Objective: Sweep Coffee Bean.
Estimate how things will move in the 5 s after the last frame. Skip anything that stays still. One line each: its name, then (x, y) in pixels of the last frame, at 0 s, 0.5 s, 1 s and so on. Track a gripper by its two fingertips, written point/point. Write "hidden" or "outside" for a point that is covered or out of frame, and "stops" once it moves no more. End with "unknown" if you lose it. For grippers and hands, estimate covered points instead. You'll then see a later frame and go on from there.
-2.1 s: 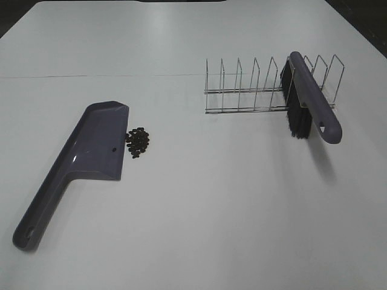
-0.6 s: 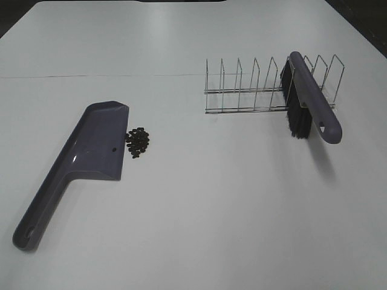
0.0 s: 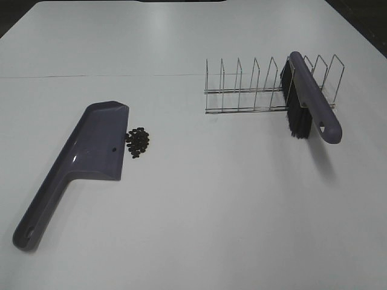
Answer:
left gripper: outside outside outside outside outside outside (3, 178)/(20, 175) (12, 188)/(48, 185) (22, 197)/(77, 194) (35, 198)/(68, 199) (41, 198)/(62, 200)

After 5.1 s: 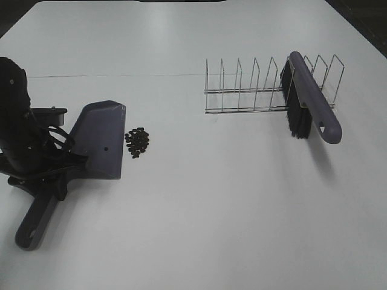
gray-purple dustpan: (78, 164) (72, 167) (69, 168) stops
left gripper: (41, 198)/(62, 201) (30, 201)/(52, 203) (25, 201)/(47, 204) stops
right gripper: outside outside outside outside outside (339, 39)/(386, 43) (322, 34)/(366, 39) (301, 54)/(339, 56) (296, 67)/(333, 68) (294, 76)/(330, 76) (291, 89)/(323, 91)

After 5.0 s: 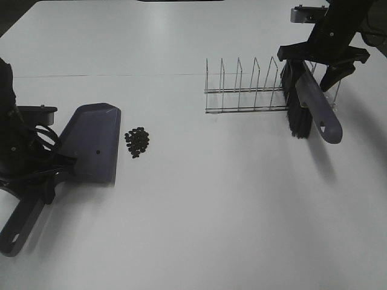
gray-purple dustpan: (68, 167) (68, 167) (69, 165) (70, 164) (70, 164) (70, 164) (69, 164) (66, 167) (62, 170) (43, 164) (56, 166)
gray-purple brush with black bristles: (309, 100) (309, 100) (309, 100) (309, 100) (310, 100) (315, 97) (329, 66) (341, 72) (353, 92) (304, 115) (237, 114)
left gripper: (25, 201)/(48, 204) (26, 200)/(49, 203) (27, 199)/(49, 202) (27, 198)/(50, 201) (27, 198)/(50, 201) (27, 198)/(50, 201) (26, 198)/(49, 201) (21, 199)/(44, 202) (15, 200)/(38, 204) (0, 193)/(15, 197) (11, 194)/(28, 200)
right gripper: (291, 89)/(323, 91) (293, 92)/(322, 93) (294, 92)/(321, 92) (294, 92)/(321, 92) (294, 100)/(321, 98) (302, 99)/(321, 95) (313, 69)/(336, 65) (327, 77)/(351, 72) (342, 100)/(366, 94) (285, 120)/(308, 114) (218, 118)/(237, 111)

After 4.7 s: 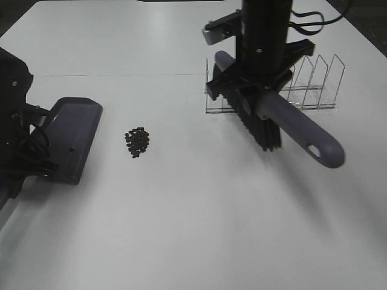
gray-purple dustpan: (41, 165) (69, 167) (56, 173) (63, 174) (68, 176) (69, 178) stops
gray-purple brush with black bristles: (271, 112) (206, 116) (204, 118) (194, 142) (181, 164) (148, 165) (132, 166) (127, 165) (125, 162) (121, 150) (121, 128)
pile of coffee beans: (137, 141) (137, 141) (137, 141) (137, 141) (135, 143) (124, 152) (109, 155) (102, 160) (99, 163) (97, 165) (95, 165)
left gripper: (0, 194)/(13, 198) (20, 194)/(41, 202) (9, 204)/(31, 210) (16, 204)/(38, 211) (22, 205)/(44, 213) (23, 207)/(45, 215) (23, 209)/(46, 216) stops
right gripper: (250, 115)/(272, 109) (190, 121)/(207, 113) (187, 121)/(204, 114) (178, 148)/(196, 139) (165, 170)/(184, 162) (131, 166)/(152, 161) (117, 165)/(138, 160) (113, 164)/(134, 160) (111, 162)/(133, 158) (106, 151)/(128, 146) (108, 130)/(130, 124)

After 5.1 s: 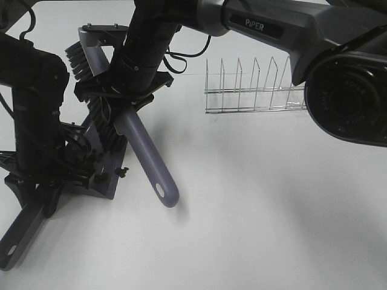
gray-purple dustpan: (70, 179) (63, 193) (52, 211) (51, 218) (49, 229) (48, 231) (48, 232) (30, 251) (29, 252) (28, 251) (26, 250)
gray-purple brush with black bristles: (121, 121) (150, 106) (175, 117) (181, 139) (146, 161) (114, 158) (132, 114) (167, 145) (111, 184) (101, 154) (134, 105)
pile of coffee beans: (95, 166) (88, 177) (78, 193) (77, 200) (76, 209) (73, 211) (74, 209) (56, 226) (54, 227) (54, 225) (52, 225)
left gripper: (24, 210)/(48, 217) (14, 228)/(39, 236) (0, 250)/(25, 259) (0, 256)/(22, 266) (0, 271)/(18, 280) (0, 276)/(16, 285) (0, 277)/(16, 286) (0, 289)/(0, 289) stops
right gripper: (109, 124)/(131, 117) (139, 111)/(160, 103) (163, 121)/(183, 113) (166, 141)/(186, 133) (129, 166)/(150, 158) (95, 159)/(119, 153) (117, 120)/(140, 111) (146, 151)/(171, 142) (90, 189)/(115, 180) (80, 157)/(106, 150) (116, 112)/(142, 105)

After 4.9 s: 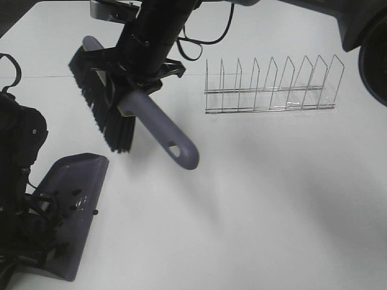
gray-purple dustpan: (28, 251) (11, 245) (14, 238) (22, 239) (24, 239) (26, 239) (32, 235) (37, 232) (54, 219) (78, 196) (79, 181)
gray-purple brush with black bristles: (127, 103) (174, 126) (132, 178) (106, 175) (127, 157) (154, 135) (161, 108) (167, 81) (204, 81) (272, 111) (315, 125)
pile of coffee beans: (54, 225) (35, 221) (40, 214) (47, 215) (50, 215) (52, 214) (57, 211) (62, 208) (77, 196) (98, 174) (96, 162)
left gripper: (0, 289)/(0, 289) (0, 286)/(0, 289) (0, 275)/(0, 286) (0, 283)/(0, 289) (0, 284)/(0, 289) (0, 284)/(1, 289) (0, 282)/(3, 289) (0, 281)/(6, 289) (12, 268)/(27, 274) (34, 241)/(60, 243) (38, 221)/(62, 223)
right gripper: (109, 109)/(135, 102) (156, 133)/(179, 124) (115, 183)/(139, 174) (88, 175)/(112, 168) (109, 159)/(134, 152) (138, 138)/(162, 130) (144, 109)/(169, 103) (151, 79)/(177, 76) (184, 80)/(210, 76) (248, 117)/(274, 108) (292, 131)/(317, 124)

